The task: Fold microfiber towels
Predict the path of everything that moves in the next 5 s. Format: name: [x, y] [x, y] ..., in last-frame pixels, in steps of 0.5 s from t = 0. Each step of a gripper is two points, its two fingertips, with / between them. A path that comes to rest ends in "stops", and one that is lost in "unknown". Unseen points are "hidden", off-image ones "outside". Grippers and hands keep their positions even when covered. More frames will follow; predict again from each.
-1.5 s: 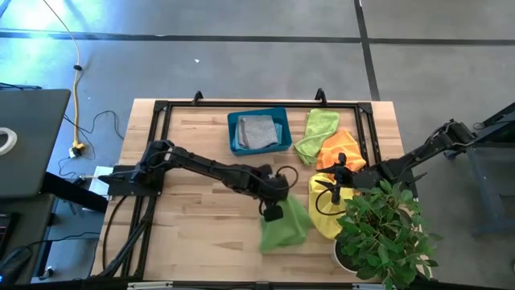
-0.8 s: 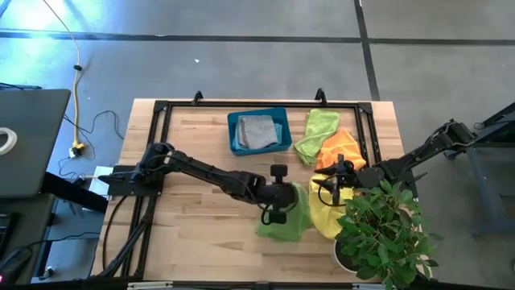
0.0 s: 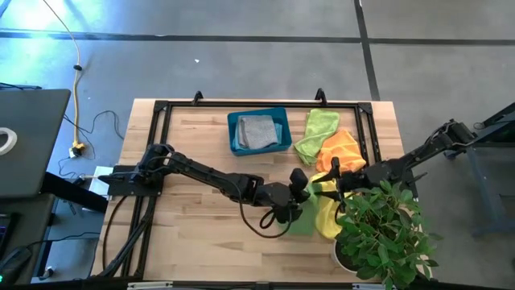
green microfiber towel: [298, 208] [296, 202] [293, 197] [291, 192] [294, 192] [297, 192] [299, 185] [299, 179] [299, 194] [302, 184] [304, 173]
robot's left gripper: [312, 197]/[312, 197] [301, 183]/[301, 183] [301, 183]/[301, 183] [297, 190]/[297, 190] [295, 190]/[295, 190] [298, 185]/[298, 185] [299, 169]/[299, 169] [301, 167]/[301, 167] [304, 182]/[304, 182] [303, 169]/[303, 169] [307, 155]/[307, 155]
robot's right gripper: [314, 193]/[312, 183] [320, 208]/[316, 201] [317, 204]/[315, 197] [316, 199]/[313, 191] [313, 189]/[312, 180] [314, 195]/[313, 187] [315, 198]/[314, 190] [316, 200]/[315, 192] [316, 199]/[314, 190] [316, 201]/[314, 193] [311, 195]/[310, 186]

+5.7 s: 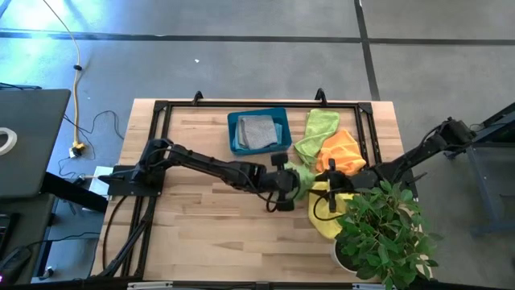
green microfiber towel: [296, 181] [297, 188] [294, 190] [294, 191] [297, 194] [299, 195] [300, 196] [301, 196] [299, 195] [296, 192] [293, 190]
robot's left gripper: [299, 180]/[299, 180] [296, 180]/[296, 180] [296, 179]/[296, 179] [296, 181]/[296, 181] [300, 183]/[300, 183] [301, 182]/[301, 182] [303, 184]/[303, 184] [306, 186]/[306, 186] [293, 182]/[293, 183] [288, 160]/[287, 166] [283, 149]/[284, 154]
robot's right gripper: [307, 190]/[307, 181] [309, 194]/[309, 184] [309, 188]/[310, 179] [308, 180]/[310, 171] [308, 182]/[309, 173] [309, 184]/[310, 178] [308, 189]/[308, 179] [307, 187]/[308, 182] [308, 183]/[308, 183] [308, 190]/[308, 190] [310, 195]/[310, 195]

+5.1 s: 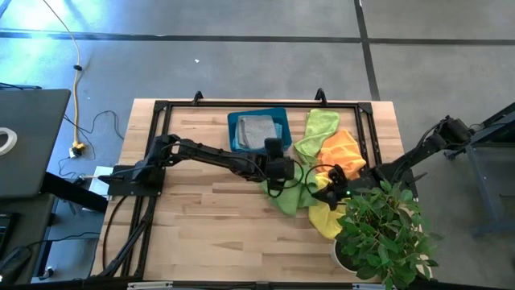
green microfiber towel: [292, 189] [295, 193] [296, 196] [296, 200] [295, 199] [293, 194] [291, 174] [288, 165] [289, 157] [284, 151] [276, 171]
robot's left gripper: [284, 157]/[284, 163] [285, 180]/[284, 186] [268, 177]/[269, 182] [268, 192]/[268, 197] [269, 197]/[269, 197] [264, 186]/[264, 186] [256, 160]/[256, 160] [254, 144]/[254, 144] [254, 132]/[254, 132] [245, 124]/[245, 124] [241, 184]/[241, 184]
robot's right gripper: [312, 195]/[312, 195] [314, 205]/[314, 205] [321, 214]/[321, 214] [325, 207]/[325, 207] [321, 196]/[321, 196] [315, 187]/[315, 187] [317, 167]/[317, 167] [316, 151]/[316, 151] [315, 144]/[315, 144] [310, 128]/[310, 128] [301, 187]/[301, 187]

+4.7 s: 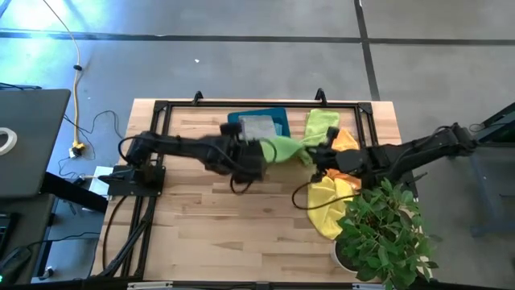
green microfiber towel: [281, 151] [272, 184] [268, 203] [264, 214] [262, 212] [261, 207] [260, 204] stops
robot's left gripper: [244, 147]/[244, 147] [241, 206]/[241, 206] [236, 236]/[236, 236] [229, 252]/[229, 252] [232, 221]/[232, 221] [231, 200]/[231, 200] [227, 193]/[227, 193] [228, 186]/[228, 186] [229, 185]/[229, 185] [228, 178]/[229, 183] [233, 197]/[233, 204]
robot's right gripper: [301, 146]/[301, 146] [303, 204]/[303, 204] [304, 234]/[304, 234] [313, 248]/[313, 248] [298, 212]/[298, 212] [298, 194]/[298, 194] [296, 192]/[296, 192] [298, 186]/[298, 186] [303, 179]/[303, 172] [286, 194]/[287, 187] [280, 200]/[280, 192]

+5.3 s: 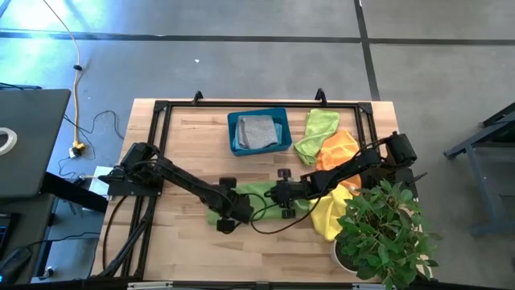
green microfiber towel: [257, 202] [254, 202] [250, 202] [248, 201] [247, 201] [248, 202] stops
robot's left gripper: [230, 202]/[229, 208] [218, 204]/[218, 210] [211, 210]/[211, 216] [211, 210]/[211, 216] [211, 210]/[211, 216] [216, 212]/[216, 218] stops
robot's right gripper: [273, 200]/[272, 192] [280, 198]/[280, 190] [285, 195]/[285, 188] [288, 181]/[289, 173] [295, 175]/[297, 167] [280, 194]/[282, 186] [289, 198]/[290, 191] [287, 191]/[289, 183] [279, 193]/[280, 185] [288, 192]/[288, 184] [287, 193]/[287, 185]

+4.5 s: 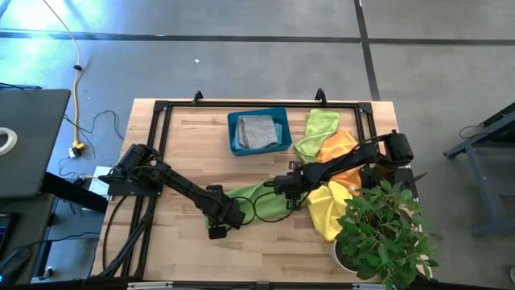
robot's left gripper: [216, 212]/[216, 218] [214, 214]/[215, 220] [214, 214]/[216, 220] [214, 214]/[216, 220] [225, 213]/[225, 219] [227, 198]/[228, 204] [219, 195]/[220, 201] [222, 201]/[223, 207] [207, 199]/[208, 205] [199, 201]/[201, 207] [207, 195]/[208, 201]
robot's right gripper: [287, 191]/[288, 184] [287, 193]/[288, 186] [298, 199]/[298, 192] [306, 207]/[306, 199] [290, 198]/[290, 191] stops

